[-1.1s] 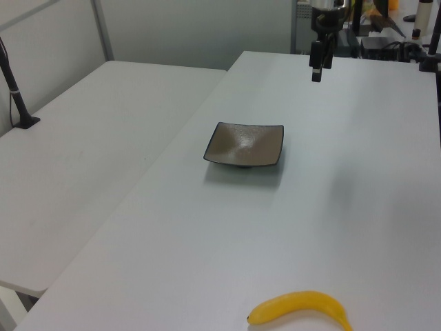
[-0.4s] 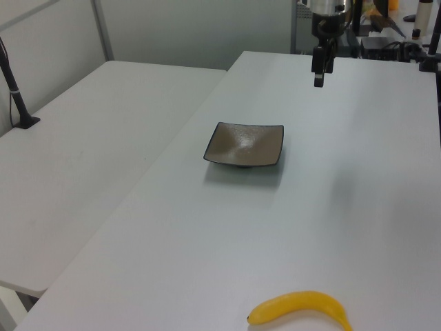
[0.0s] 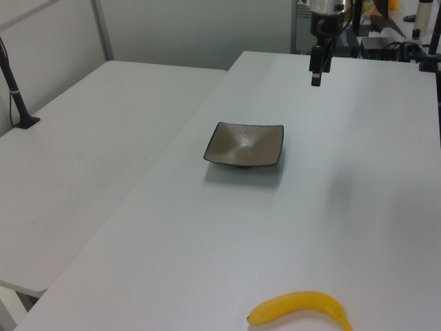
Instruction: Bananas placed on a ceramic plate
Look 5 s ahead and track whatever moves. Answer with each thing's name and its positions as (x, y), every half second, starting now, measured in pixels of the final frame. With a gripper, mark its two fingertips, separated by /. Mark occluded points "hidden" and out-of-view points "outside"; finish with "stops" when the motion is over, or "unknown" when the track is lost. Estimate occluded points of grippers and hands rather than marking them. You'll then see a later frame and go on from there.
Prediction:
yellow banana: (301, 306) (301, 306) (301, 306) (301, 306) (301, 306) (301, 306) (301, 306) (301, 306) (301, 306) (294, 299) (283, 282)
gripper: (325, 73)/(316, 86) (323, 74)/(314, 87) (322, 76)/(313, 89) (317, 99)/(313, 115) (320, 143)/(323, 162) (311, 196)/(316, 219) (313, 245)/(320, 273) (313, 277)/(318, 309) (309, 292)/(313, 313) (306, 296)/(308, 307) (292, 278)/(292, 289)

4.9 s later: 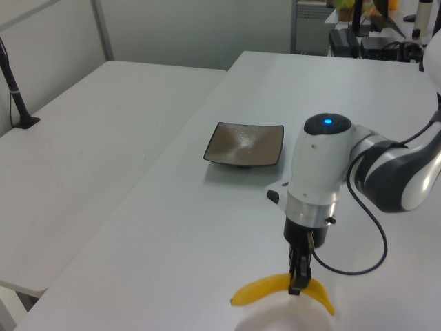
yellow banana: (283, 288) (285, 245) (274, 210) (262, 174) (252, 147) (244, 132) (242, 142) (242, 148) stops
gripper: (293, 283)/(294, 294) (292, 239)/(293, 250) (282, 203)/(284, 213) (273, 172)/(273, 180) (262, 137)/(261, 144) (254, 128)/(252, 135) (257, 118)/(251, 135) (259, 118)/(253, 136) (284, 109)/(276, 125) (312, 83)/(303, 96) (325, 72)/(316, 84)

